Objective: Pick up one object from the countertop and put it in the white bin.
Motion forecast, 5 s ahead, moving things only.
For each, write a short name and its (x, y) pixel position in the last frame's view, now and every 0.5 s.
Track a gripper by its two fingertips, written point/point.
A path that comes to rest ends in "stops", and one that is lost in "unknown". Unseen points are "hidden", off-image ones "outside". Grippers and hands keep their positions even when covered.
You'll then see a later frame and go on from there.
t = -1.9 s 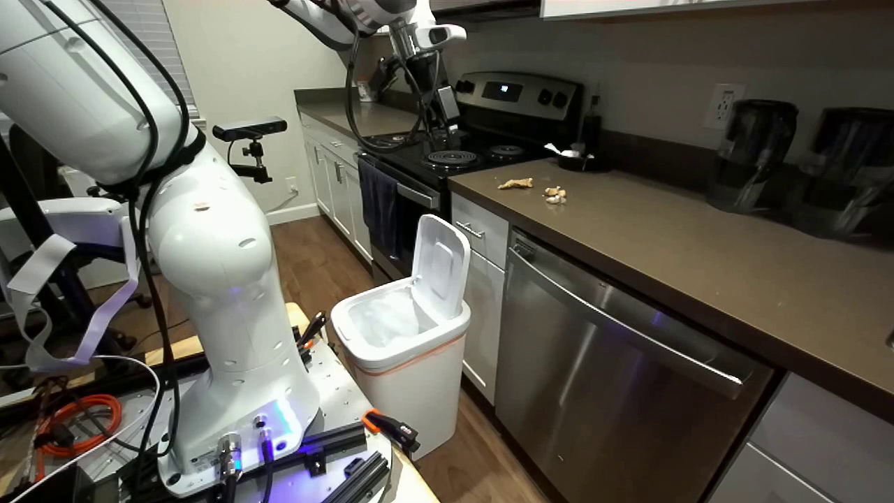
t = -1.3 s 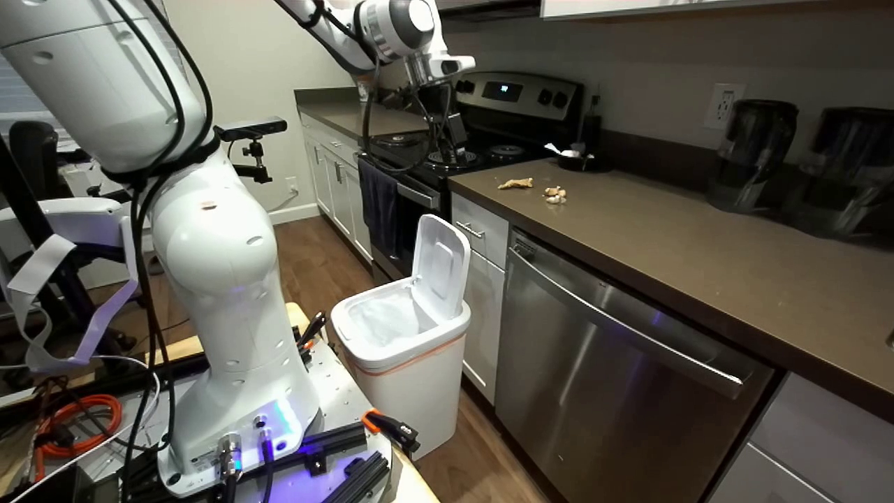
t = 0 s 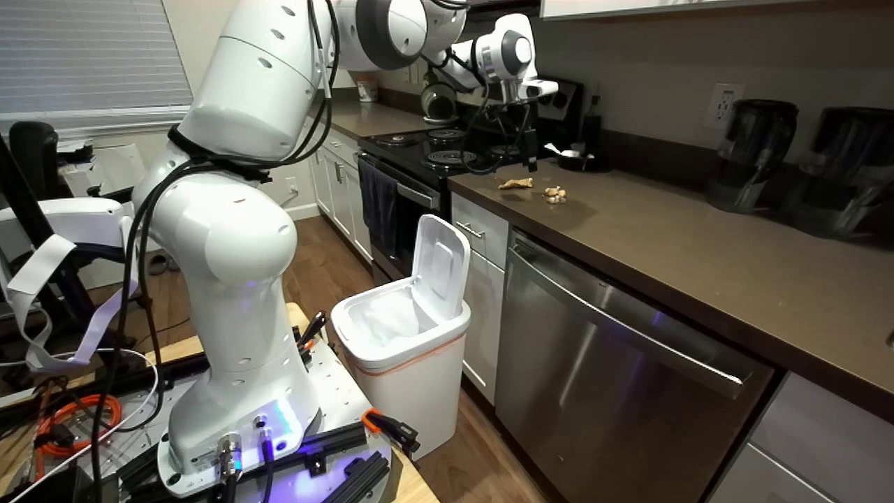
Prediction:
gripper: (533, 171)/(528, 166) (536, 174)/(531, 169) (544, 178)/(545, 172) (540, 192)/(545, 183) (555, 197)/(560, 188) (551, 202)/(557, 196) (544, 205)/(551, 198) (546, 207)/(550, 203) (544, 197)/(544, 196) (541, 169)/(542, 167) (561, 174)/(566, 168)

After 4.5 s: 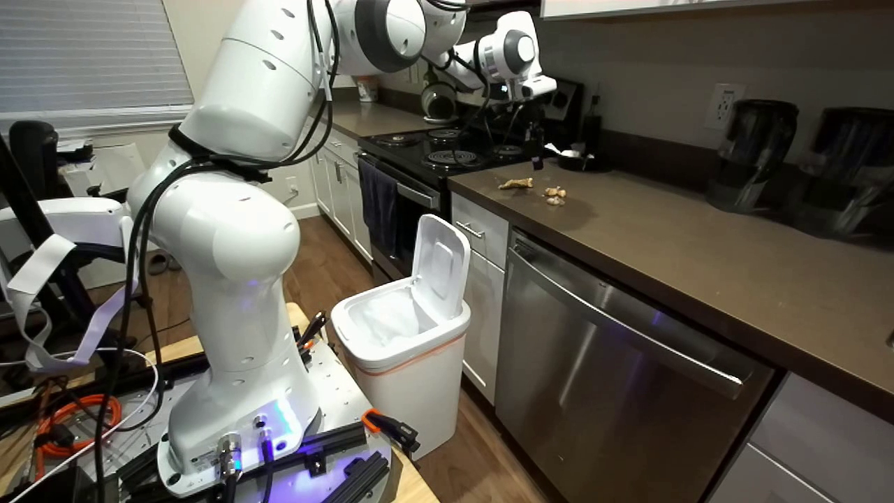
small pale food scrap: (555, 201) (555, 201) (555, 201) (555, 201) (555, 201) (556, 202) (557, 202) (556, 201) (546, 193) (537, 185) (524, 166)
gripper: (540, 170)/(540, 169) (561, 173)/(565, 167) (553, 193)/(565, 186) (549, 202)/(561, 197) (543, 201)/(559, 193) (540, 202)/(555, 195) (548, 203)/(555, 200) (551, 205)/(557, 202) (551, 208)/(558, 205) (549, 206)/(553, 204) (526, 173)/(529, 171)

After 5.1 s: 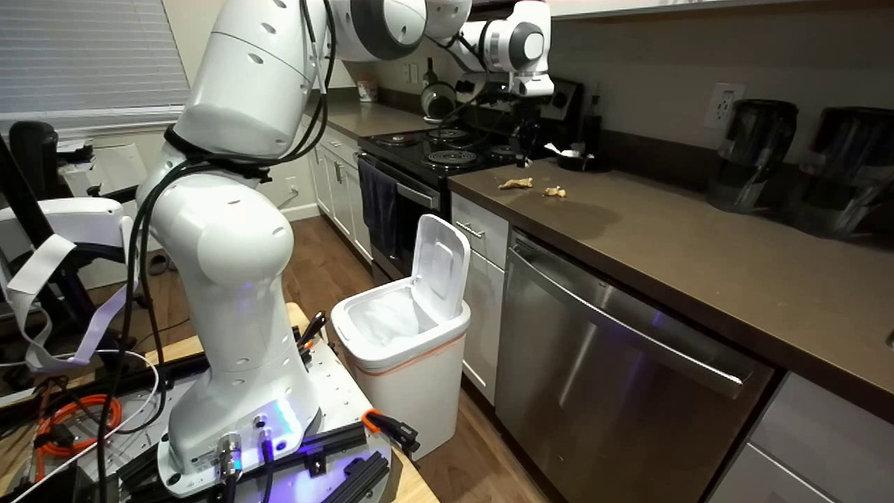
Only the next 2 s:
small pale food scrap: (521, 159) (484, 146) (451, 166) (443, 214) hidden
gripper: (522, 167)/(525, 166) (484, 155)/(486, 153) (451, 164)/(452, 163) (439, 169)/(441, 166) (436, 167)/(441, 162)

